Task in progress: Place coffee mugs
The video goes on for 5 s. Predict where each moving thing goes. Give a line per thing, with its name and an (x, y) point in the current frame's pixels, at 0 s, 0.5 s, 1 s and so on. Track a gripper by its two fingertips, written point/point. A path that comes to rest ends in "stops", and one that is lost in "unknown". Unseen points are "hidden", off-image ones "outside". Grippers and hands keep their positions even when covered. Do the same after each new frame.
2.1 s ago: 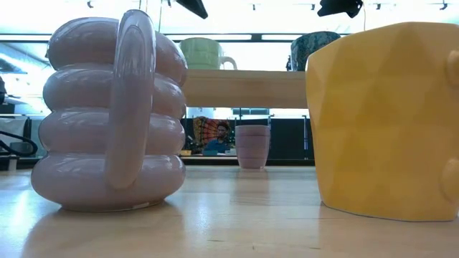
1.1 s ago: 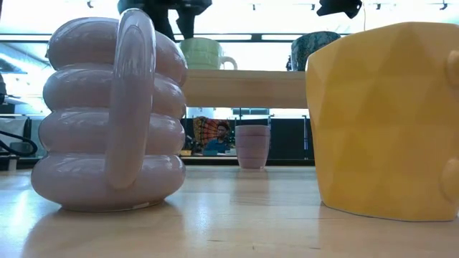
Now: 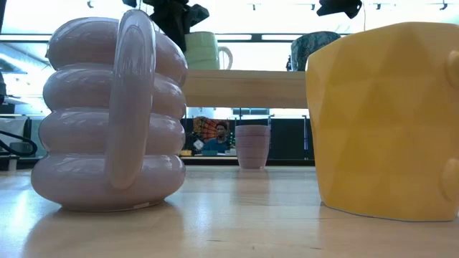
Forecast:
light green mug: (201, 54) (206, 46) (215, 49) (215, 54) (218, 56) stops
robot's left gripper: (187, 51)/(185, 51) (192, 45)/(191, 44) (216, 38)/(216, 37) (217, 48)/(217, 46) (217, 48)/(216, 45) (228, 45)/(224, 38) (239, 6)/outside (226, 17)/(224, 11) (203, 13)/(200, 6) (188, 42)/(188, 35) (189, 51)/(190, 45)
robot's right gripper: outside/(318, 6) outside/(317, 6) outside/(317, 5) outside/(317, 5) outside/(317, 5) outside/(318, 7) outside/(319, 8) outside/(321, 8) outside outside (247, 43)/(248, 44)

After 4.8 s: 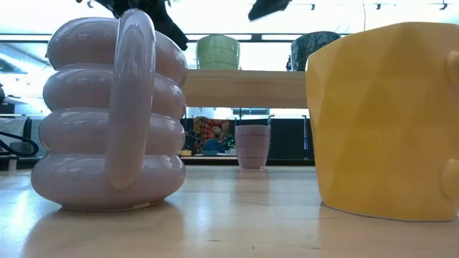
light green mug: (219, 56) (220, 56) (227, 55) (227, 54) (227, 54) (227, 54) (228, 54) (236, 54) (243, 54) (251, 54) (257, 55)
robot's left gripper: (188, 47)/(188, 40) (196, 60)/(197, 55) (205, 57)/(204, 50) (205, 47)/(203, 40) (190, 57)/(190, 53) (196, 82)/(195, 76) (207, 89)/(206, 84) (216, 86)/(217, 81) (231, 88)/(232, 84) (237, 80)/(238, 76) (239, 76)/(241, 72)
robot's right gripper: (248, 13)/(249, 17) (246, 52)/(246, 54) (242, 60)/(241, 62) (245, 54)/(245, 56) (256, 25)/(256, 30) (256, 30)/(255, 35) (254, 37)/(252, 42) (259, 42)/(257, 46) (267, 45)/(265, 49) (273, 39)/(271, 44) (280, 43)/(278, 46)

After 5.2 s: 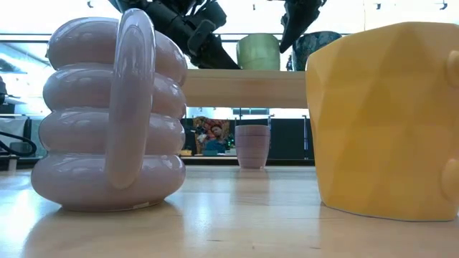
robot's left gripper: (240, 75)/(241, 72) (240, 71)/(242, 68) (237, 71)/(238, 67) (237, 71)/(239, 64) (236, 74)/(238, 64) (227, 61)/(228, 51) (228, 65)/(232, 53) (238, 72)/(243, 62) (245, 75)/(251, 64) (245, 73)/(251, 64) (247, 71)/(251, 61)
robot's right gripper: (284, 43)/(282, 47) (288, 43)/(286, 46) (285, 29)/(283, 31) (280, 19)/(278, 22) (274, 16)/(272, 20) (275, 19)/(274, 21) (275, 18)/(274, 21) (269, 12)/(267, 16) (269, 12)/(268, 16) (271, 18)/(270, 22) (272, 20)/(271, 24)

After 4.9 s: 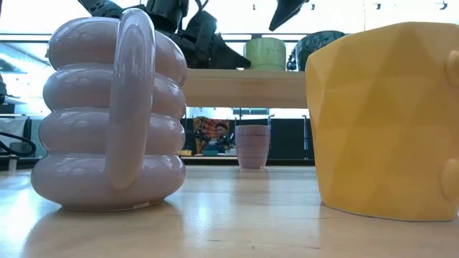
light green mug: (265, 58) (270, 57) (277, 59) stops
robot's left gripper: (246, 72)/(250, 62) (248, 67)/(254, 56) (258, 73)/(266, 65) (256, 77)/(263, 70) (240, 59)/(243, 49) (202, 64)/(208, 51) (215, 90)/(224, 80) (229, 105)/(239, 96) (232, 120)/(242, 112) (232, 127)/(243, 119) (231, 126)/(241, 119)
robot's right gripper: (272, 20)/(271, 24) (271, 19)/(270, 23) (272, 19)/(271, 24) (279, 23)/(277, 27) (288, 9)/(286, 13) outside outside outside/(290, 1) (292, 9)/(291, 12) stops

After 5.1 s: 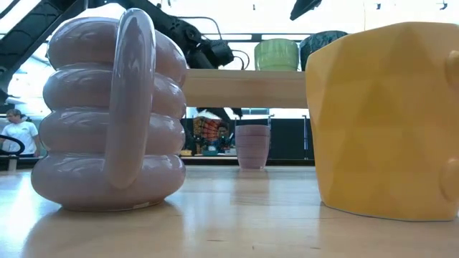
lavender mug with thin grooves: (252, 146) (252, 146) (254, 146) (256, 146) (257, 146) (255, 146) (255, 146) (250, 143) (242, 128) (231, 106) (219, 76)
robot's left gripper: (232, 120)/(242, 114) (232, 128)/(242, 122) (226, 131)/(236, 127) (228, 135)/(238, 130) (232, 122)/(242, 116) (235, 133)/(244, 127) (241, 136)/(247, 133) (243, 135)/(243, 134) (234, 122)/(234, 121) (225, 99)/(226, 99) (214, 72)/(214, 72)
robot's right gripper: (292, 9)/(291, 13) (291, 8)/(290, 12) (292, 8)/(291, 13) (292, 8)/(291, 13) (291, 7)/(290, 12) (291, 7)/(290, 12) (291, 7)/(290, 12) (292, 8)/(291, 12) (291, 7)/(290, 12) outside/(291, 2) outside

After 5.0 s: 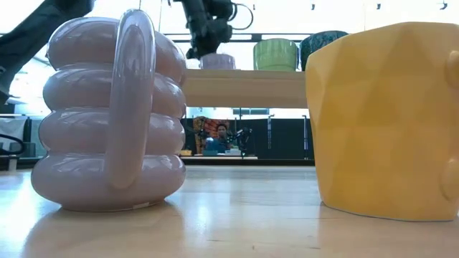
lavender mug with thin grooves: (219, 76) (215, 59) (217, 56) (221, 58) stops
robot's left gripper: (214, 72)/(214, 72) (206, 60)/(207, 59) (209, 62)/(210, 61) (213, 64)/(214, 64) (213, 66)/(215, 64) (210, 60)/(214, 55) (219, 45)/(220, 40) (209, 26)/(209, 21) (198, 21)/(195, 17) (198, 34)/(192, 33) (204, 43)/(196, 44)

